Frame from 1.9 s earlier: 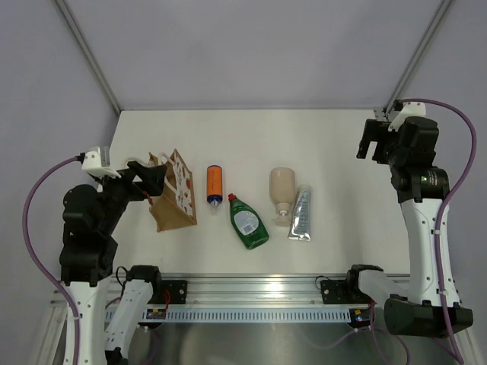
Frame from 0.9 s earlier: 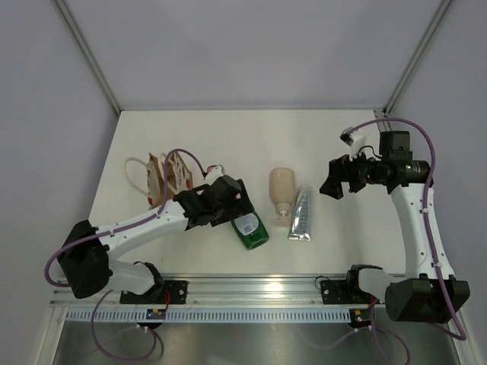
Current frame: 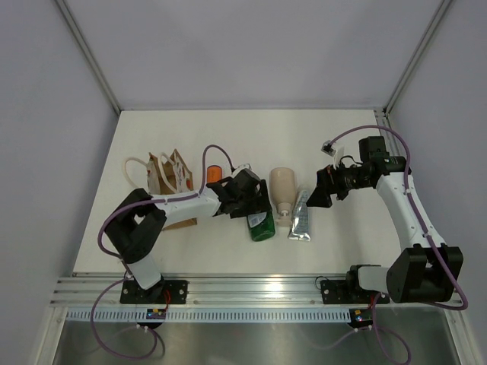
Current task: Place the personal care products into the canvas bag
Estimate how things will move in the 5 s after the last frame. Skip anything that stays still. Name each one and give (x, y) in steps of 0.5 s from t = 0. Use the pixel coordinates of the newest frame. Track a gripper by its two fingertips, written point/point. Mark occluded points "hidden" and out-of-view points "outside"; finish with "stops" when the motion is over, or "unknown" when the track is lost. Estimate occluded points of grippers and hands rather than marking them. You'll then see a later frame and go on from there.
green dish soap bottle: (258, 217) (252, 220) (250, 220) (251, 220) (258, 220) (257, 224) (254, 227) (258, 228) (260, 230) (263, 233) (264, 235)
robot's left gripper: (246, 214)/(270, 209) (237, 216)/(261, 215) (231, 213)/(256, 215) (240, 218)/(262, 219) (262, 211)/(262, 211) (256, 216)/(257, 216) (253, 217)/(254, 217) (255, 217)/(256, 217) stops
robot's right gripper: (307, 203)/(319, 193) (306, 203)/(318, 193) (306, 204)/(318, 193) (306, 204)/(318, 193) (306, 204)/(317, 193) (304, 206)/(314, 195) (292, 220)/(297, 207) (263, 197)/(278, 201) (262, 205)/(280, 207) (262, 209)/(274, 212) (257, 207)/(272, 211)

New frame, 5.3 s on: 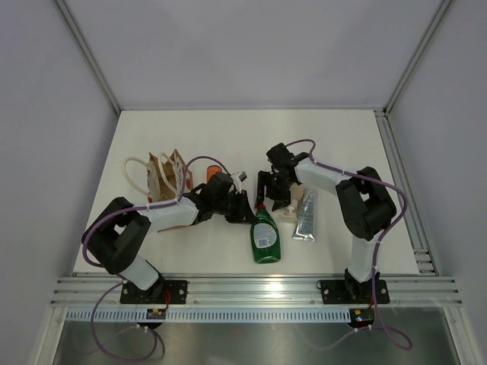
green dish soap bottle: (265, 236) (265, 237) (261, 236) (254, 236) (252, 234) (229, 213) (193, 182) (150, 148) (131, 138) (131, 138) (149, 154)
robot's left gripper: (255, 221)/(257, 221) (233, 221)/(251, 221) (245, 235)/(265, 237) (255, 231)/(273, 232) (259, 233)/(268, 233) (234, 216)/(242, 218) (192, 175)/(201, 174) (134, 140)/(144, 136) (127, 136)/(137, 132) (118, 130)/(128, 126) (142, 144)/(152, 141)
robot's right gripper: (256, 206)/(273, 209) (256, 212)/(267, 212) (257, 205)/(264, 207) (251, 205)/(257, 208) (252, 201)/(260, 204) (268, 167)/(280, 162) (273, 175)/(285, 169) (274, 179)/(286, 174) (276, 180)/(288, 175) (277, 179)/(289, 174) (280, 177)/(292, 172)

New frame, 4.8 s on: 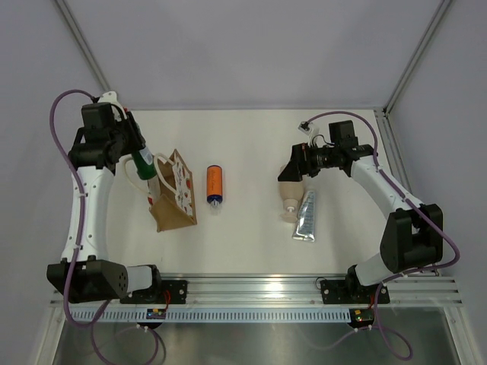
green dish soap bottle: (139, 148) (160, 160) (166, 157) (176, 160) (187, 161) (194, 160) stops
orange bottle with blue top: (215, 187) (215, 187) (215, 187) (215, 187) (220, 187) (233, 187) (237, 188) (238, 188) (239, 188) (242, 188) (248, 182)
patterned canvas bag: (172, 192) (172, 192) (175, 189) (181, 186) (191, 183) (198, 177) stops
robot's left gripper: (133, 142)/(143, 139) (154, 154)/(163, 152) (160, 148)/(169, 148) (170, 153)/(178, 153) (178, 154)/(187, 154) (184, 146)/(198, 146) (179, 126)/(204, 130) (142, 125)/(173, 125) (135, 193)/(161, 186) (140, 200)/(165, 191) (163, 202)/(184, 197)
robot's right gripper: (279, 178)/(291, 173) (282, 176)/(294, 171) (284, 175)/(296, 171) (284, 175)/(297, 171) (284, 175)/(297, 171) (285, 176)/(297, 172) (284, 181)/(296, 176) (241, 192)/(262, 188) (230, 186)/(252, 187) (234, 187)/(249, 188) (239, 180)/(252, 183)

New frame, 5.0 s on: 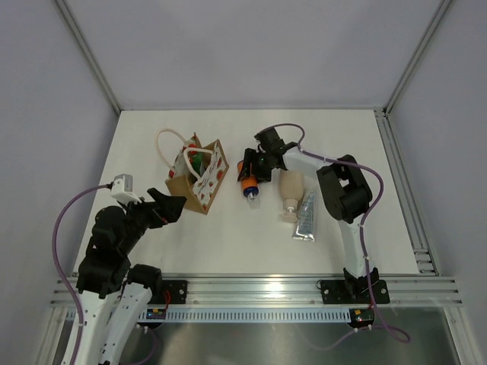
orange bottle with blue top: (248, 182) (246, 180) (248, 172) (250, 172) (249, 176) (244, 178) (242, 175) (241, 175) (237, 174) (235, 173) (232, 170)
robot's left gripper: (163, 202)/(184, 197) (179, 195)/(198, 193) (219, 187)/(243, 198) (220, 175)/(230, 203) (243, 172)/(243, 198) (254, 172)/(251, 197) (257, 172)/(256, 188) (257, 171)/(257, 188) (250, 168)/(251, 185) (248, 167)/(250, 184) (243, 161)/(247, 179)
robot's right gripper: (239, 180)/(252, 183) (237, 178)/(245, 184) (240, 167)/(245, 178) (243, 167)/(248, 178) (241, 169)/(246, 182) (234, 172)/(240, 187) (232, 169)/(237, 184) (232, 169)/(237, 184) (231, 165)/(237, 186) (231, 166)/(238, 188) (229, 161)/(236, 184)

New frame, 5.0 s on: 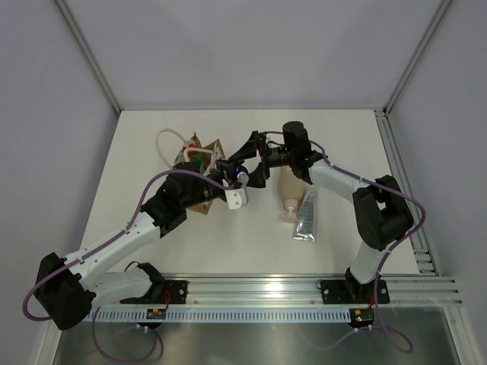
orange bottle with blue top: (232, 170) (212, 160) (193, 137) (174, 139) (177, 149) (189, 157) (195, 157) (195, 165) (196, 170) (195, 176) (195, 179)
robot's left gripper: (242, 161)/(247, 178) (221, 146)/(228, 163) (195, 121)/(208, 136) (171, 119)/(188, 130) (177, 134)/(193, 144) (186, 140)/(201, 148) (192, 135)/(206, 141) (190, 148)/(204, 153) (189, 156)/(203, 161) (177, 152)/(201, 162) (153, 143)/(182, 154)
robot's right gripper: (229, 161)/(236, 184) (231, 159)/(237, 182) (234, 163)/(240, 185) (239, 160)/(244, 182) (243, 157)/(248, 179) (246, 154)/(251, 177) (249, 154)/(253, 177) (251, 153)/(255, 175) (252, 156)/(257, 173) (271, 179)/(279, 168) (303, 199)/(289, 176)

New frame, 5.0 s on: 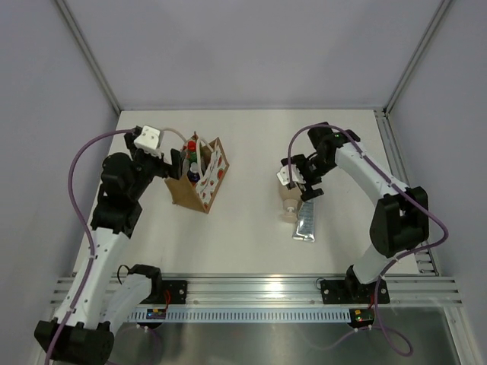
beige pump bottle: (291, 191) (291, 191) (291, 188) (289, 181) (269, 178) (259, 169) (247, 141) (237, 123) (230, 115) (223, 111) (211, 118)
robot's left gripper: (155, 142)/(184, 152) (135, 179)/(166, 183) (143, 189)/(170, 191) (153, 188)/(177, 191) (157, 190)/(180, 192) (158, 190)/(181, 192) (159, 192)/(182, 194) (159, 193)/(182, 194) (159, 195)/(181, 196) stops
robot's right gripper: (301, 198)/(288, 175) (300, 206)/(283, 188) (296, 208)/(280, 194) (273, 194)/(268, 182) (259, 171)/(262, 162) (252, 160)/(256, 154) (242, 123)/(246, 122) (233, 101)/(237, 103) (230, 93)/(234, 97) (222, 89)/(226, 95) (211, 94)/(215, 100)

